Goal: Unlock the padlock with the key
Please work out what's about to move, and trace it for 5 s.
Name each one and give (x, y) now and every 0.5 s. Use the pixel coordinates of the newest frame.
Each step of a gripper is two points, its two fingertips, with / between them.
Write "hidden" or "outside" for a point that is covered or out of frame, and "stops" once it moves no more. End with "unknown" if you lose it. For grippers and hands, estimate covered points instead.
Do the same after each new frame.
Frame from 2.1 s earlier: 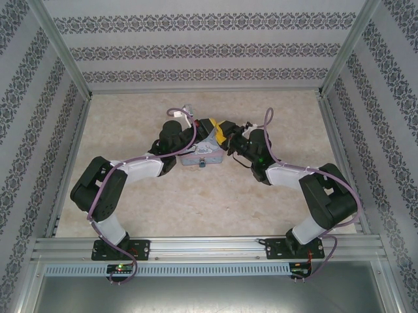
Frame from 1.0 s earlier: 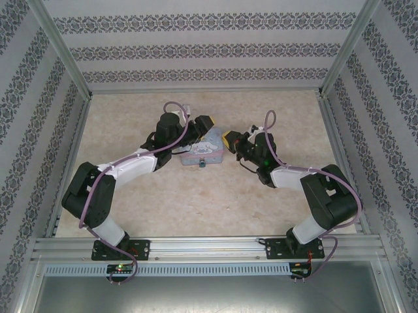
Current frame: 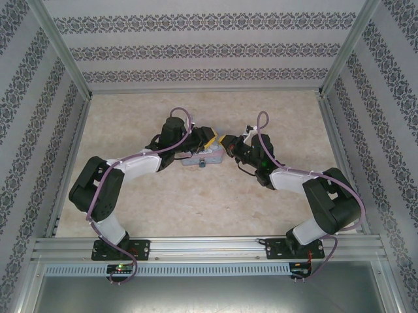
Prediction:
small silver key: (217, 140) (217, 141) (217, 141) (217, 140) (219, 142) (220, 143) (220, 143) (221, 144) (223, 143) (220, 128) (218, 123)
robot's left gripper: (214, 139)/(216, 135) (214, 141)/(215, 138) (214, 140)/(216, 138) (217, 139)/(217, 138) (213, 139)/(217, 134) (216, 141)/(219, 135) (218, 143)/(220, 140) (218, 141)/(219, 141) (220, 137)/(220, 137) (217, 121)/(217, 121) (217, 118)/(217, 118)
robot's right gripper: (220, 139)/(220, 140) (220, 139)/(220, 140) (220, 139)/(220, 140) (219, 140)/(219, 140) (222, 139)/(222, 140) (224, 140)/(224, 141) (223, 141)/(223, 141) (223, 141)/(223, 142) (236, 132)/(240, 143) (237, 123)/(241, 131) (221, 123)/(224, 127)

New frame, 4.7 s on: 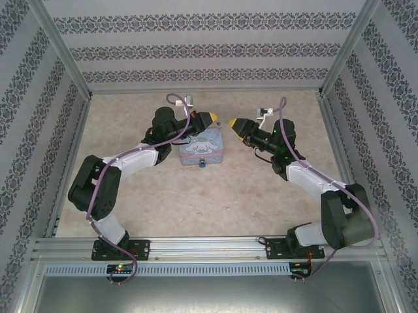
robot's right gripper: (230, 123)/(233, 128) (220, 120)/(222, 123) (218, 123)/(220, 125) (219, 125)/(220, 127) (219, 125)/(219, 127) stops

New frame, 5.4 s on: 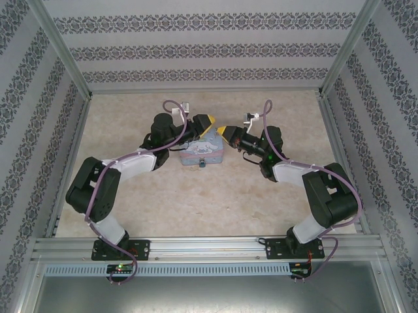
small silver key: (216, 132) (216, 134) (208, 141) (205, 142) (206, 142) (208, 141) (209, 139) stops
small blue padlock: (202, 164) (202, 164) (202, 164) (202, 164) hidden hidden hidden hidden hidden hidden (204, 154)
blue and pink tin box: (202, 147) (202, 147) (202, 147) (202, 147) (202, 146) (203, 144) (206, 141) stops
robot's left gripper: (210, 124)/(214, 119) (192, 140)/(203, 135) (192, 174)/(208, 173) (192, 172)/(208, 172) (194, 168)/(209, 169) (198, 162)/(213, 164) (202, 158)/(215, 160) (207, 157)/(218, 157) (207, 159)/(216, 156) (206, 159)/(214, 155) (206, 159)/(210, 156)
robot's right gripper: (219, 130)/(219, 130) (220, 133)/(220, 133) (210, 139)/(210, 140) (208, 141)/(208, 141) (208, 141)/(208, 142) (212, 139)/(213, 139) stops

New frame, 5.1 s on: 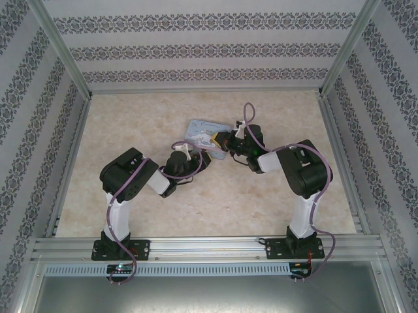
small silver key: (210, 138) (210, 138) (211, 138) (212, 146) (213, 156) (214, 165) (216, 161) (216, 157) (215, 155) (214, 154) (211, 154)
robot's left gripper: (207, 159)/(210, 157) (208, 158)/(209, 157) (208, 158)/(209, 157) (209, 159)/(209, 159) (209, 157)/(209, 157) (211, 151)/(211, 150) (210, 152)/(211, 151) (211, 152)/(211, 151) (211, 151)/(211, 151) (210, 151)/(210, 150) (207, 151)/(208, 150)
robot's right gripper: (213, 137)/(213, 138) (213, 137)/(213, 137) (214, 137)/(214, 137) (217, 150)/(217, 150) (215, 168)/(215, 168) (217, 166)/(217, 166) (220, 161)/(220, 161) (218, 157)/(219, 157) (217, 155)/(217, 155) (216, 154)/(216, 154) (214, 153)/(214, 153)

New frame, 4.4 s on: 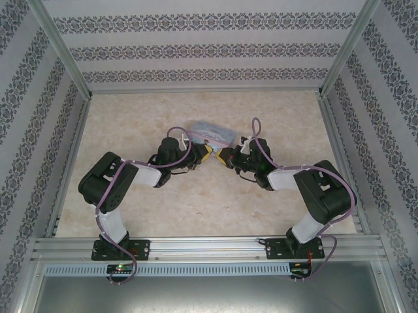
blue and pink tin box: (211, 140) (208, 138) (207, 137) (206, 137) (205, 136) (204, 136) (203, 136) (203, 136) (205, 137) stops

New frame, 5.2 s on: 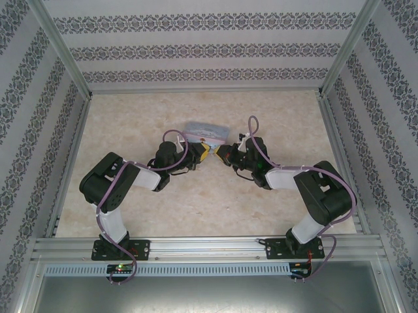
small silver key: (212, 153) (211, 151) (211, 151) (209, 151) (210, 151) (210, 151) (209, 148) (208, 146) (206, 144) (205, 146) (205, 148)
blue and pink tin box: (206, 138) (206, 137) (205, 137) (202, 136) (202, 136) (202, 136) (200, 136) stops
robot's right gripper: (215, 151)/(215, 151) (213, 150)/(214, 150) (213, 151)/(213, 152) (211, 151)/(211, 151) (213, 150)/(213, 151) (214, 150)/(214, 150) (212, 146)/(212, 146) (210, 145)/(210, 145) (207, 143)/(207, 143) (207, 146)/(207, 146) (207, 147)/(207, 147)

